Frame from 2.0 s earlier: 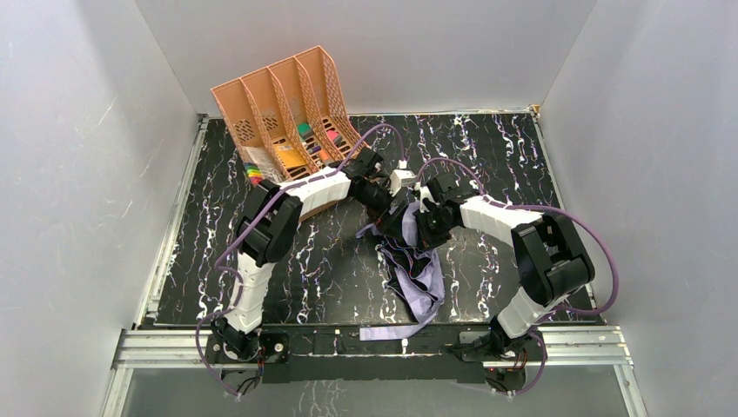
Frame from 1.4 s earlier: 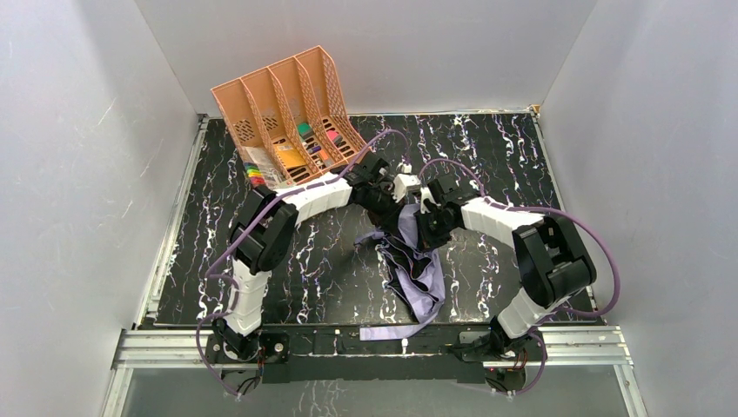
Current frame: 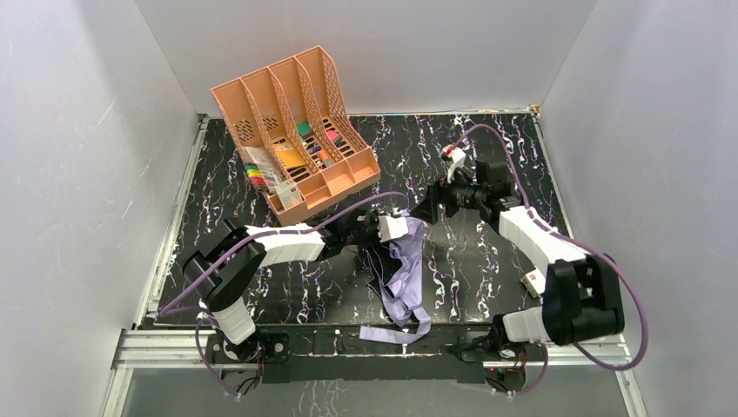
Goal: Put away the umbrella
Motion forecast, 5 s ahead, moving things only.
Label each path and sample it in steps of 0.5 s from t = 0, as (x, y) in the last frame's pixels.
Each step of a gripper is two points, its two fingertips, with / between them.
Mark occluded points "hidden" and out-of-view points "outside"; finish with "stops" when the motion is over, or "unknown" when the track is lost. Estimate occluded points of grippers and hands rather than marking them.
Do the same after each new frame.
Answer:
robot's left gripper: (380, 229)/(381, 233) (380, 223)/(380, 227) (378, 223)/(379, 228) (376, 224)/(377, 229) (357, 202)/(368, 220) (332, 201)/(349, 217) (346, 200)/(361, 218) (364, 210)/(378, 236) (364, 217)/(378, 236) (375, 227)/(380, 230) (382, 216)/(382, 216)
robot's right gripper: (410, 212)/(426, 199) (397, 221)/(409, 205) (394, 233)/(406, 217) (395, 230)/(400, 223) (399, 225)/(404, 218) (398, 227)/(401, 218) (398, 238)/(398, 231) (397, 241)/(397, 236) stops

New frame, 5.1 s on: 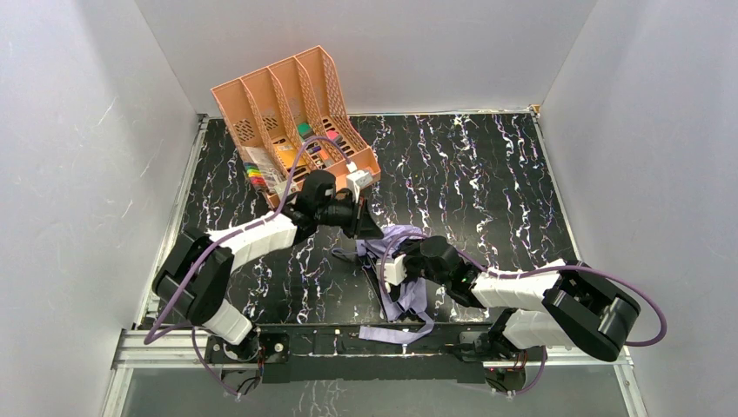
robot's left gripper: (384, 236)/(385, 236) (393, 264)/(394, 264) (396, 267)/(396, 267) (395, 264)/(396, 265) (392, 258)/(393, 258) (386, 251)/(387, 252) (385, 250)/(386, 251) (378, 246)/(383, 254) (351, 223)/(373, 242) (332, 195)/(355, 207) (362, 212)/(374, 230)
robot's right gripper: (399, 244)/(399, 241) (398, 246)/(398, 243) (400, 259)/(401, 241) (413, 230)/(424, 209) (397, 213)/(408, 194) (394, 229)/(405, 213) (394, 244)/(404, 230) (397, 241)/(402, 233) (398, 240)/(403, 229) (396, 240)/(398, 226) (395, 243)/(395, 230)

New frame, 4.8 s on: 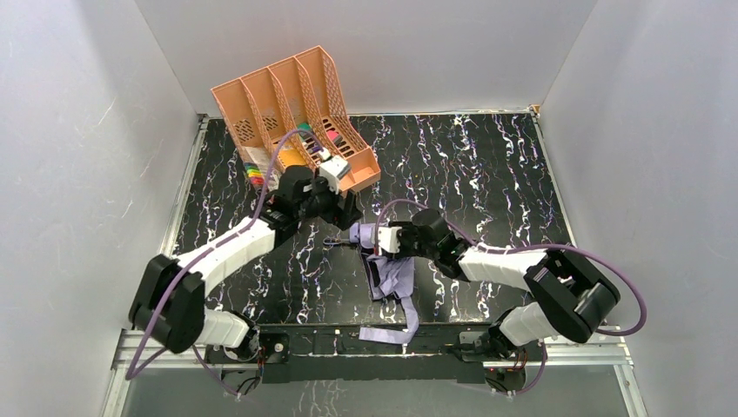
lavender folding umbrella: (387, 260) (391, 264) (394, 263) (396, 261) (402, 256) (404, 251) (404, 249) stops
robot's left gripper: (343, 199)/(363, 213) (364, 216)/(374, 234) (367, 234)/(375, 249) (376, 244)/(378, 250) (376, 240)/(379, 248) (376, 233)/(379, 241) (376, 233)/(379, 241) stops
robot's right gripper: (394, 240)/(396, 226) (396, 244)/(396, 231) (397, 245)/(397, 232) (399, 245)/(399, 233) (403, 249)/(407, 230) (421, 219)/(434, 207) (422, 208)/(437, 202) (428, 243)/(445, 245) (425, 267)/(440, 272) (427, 254)/(438, 259) (428, 259)/(428, 259)

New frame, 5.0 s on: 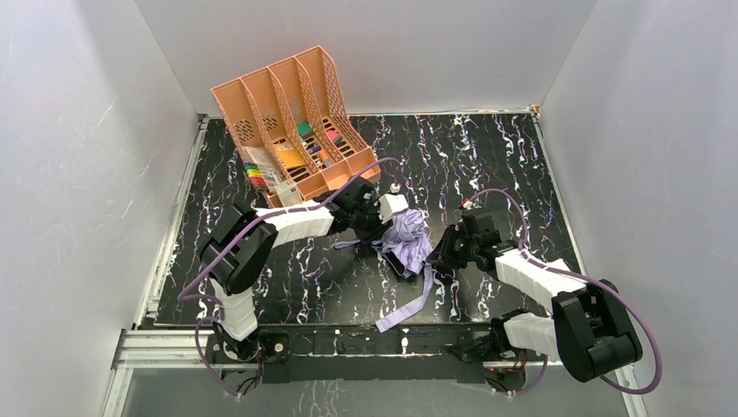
robot's left gripper: (375, 229)/(379, 237) (377, 227)/(381, 235) (377, 228)/(381, 236) (377, 228)/(381, 235) (380, 226)/(384, 235) (377, 217)/(382, 226) (381, 219)/(383, 228) (383, 219)/(384, 228) (383, 220)/(384, 229) (375, 219)/(377, 228) (356, 214)/(367, 231)
robot's right gripper: (428, 258)/(430, 259) (421, 266)/(421, 266) (411, 283)/(411, 283) (405, 286)/(405, 286) (422, 280)/(426, 281) (445, 232)/(460, 237) (428, 183)/(450, 179) (397, 209)/(411, 194) (403, 229)/(415, 214) (406, 233)/(408, 231) (408, 226)/(413, 220)

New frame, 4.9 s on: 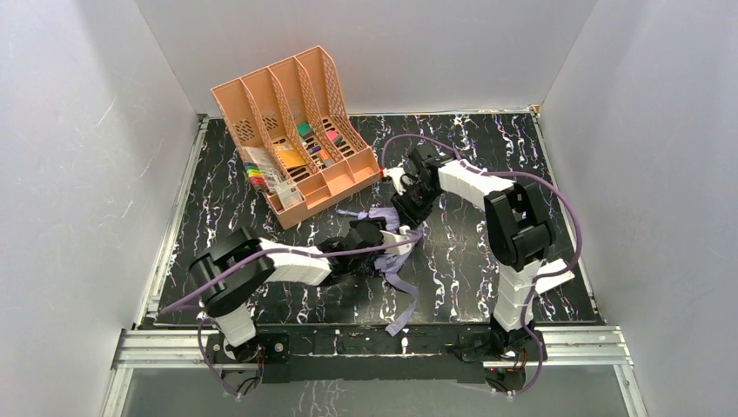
lavender folding umbrella: (394, 240) (393, 232) (392, 238) (391, 244) (391, 247) (391, 246) (391, 242) (390, 234) (389, 229) stops
robot's left gripper: (369, 219)/(373, 233) (339, 209)/(355, 225) (309, 191)/(334, 202) (343, 194)/(363, 213) (364, 212)/(376, 232) (371, 226)/(380, 243) (377, 238)/(381, 248) (378, 236)/(383, 245) (371, 224)/(378, 234) stops
robot's right gripper: (404, 232)/(408, 228) (409, 223)/(414, 216) (407, 225)/(410, 216) (399, 234)/(400, 225) (398, 236)/(398, 227) (398, 236)/(397, 227) (400, 238)/(399, 228) (404, 242)/(414, 221) (422, 243)/(444, 235) (426, 255)/(448, 253) (423, 262)/(431, 262)

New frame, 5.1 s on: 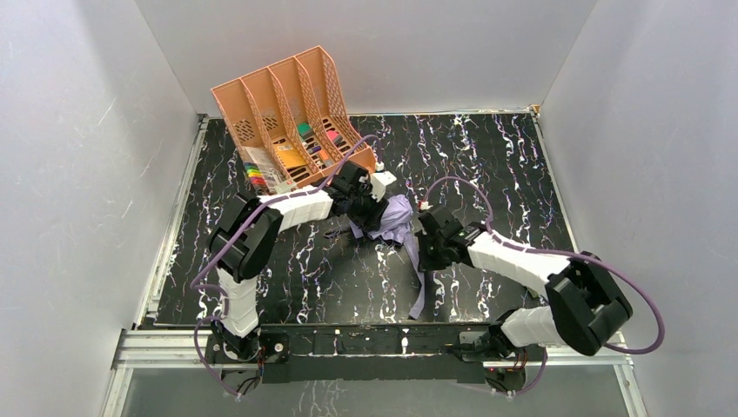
robot's left gripper: (368, 219)/(377, 227) (367, 222)/(375, 229) (365, 225)/(374, 232) (370, 225)/(379, 234) (369, 208)/(377, 218) (374, 209)/(380, 220) (377, 211)/(381, 222) (379, 211)/(382, 222) (380, 211)/(383, 222) (371, 215)/(376, 226) (341, 205)/(354, 217)
robot's right gripper: (420, 270)/(420, 270) (400, 280)/(400, 280) (390, 289)/(390, 289) (406, 294)/(406, 294) (424, 267)/(439, 268) (423, 202)/(441, 198) (404, 188)/(419, 170) (397, 210)/(402, 188) (399, 216)/(403, 200) (396, 217)/(399, 206) (399, 207)/(402, 193)

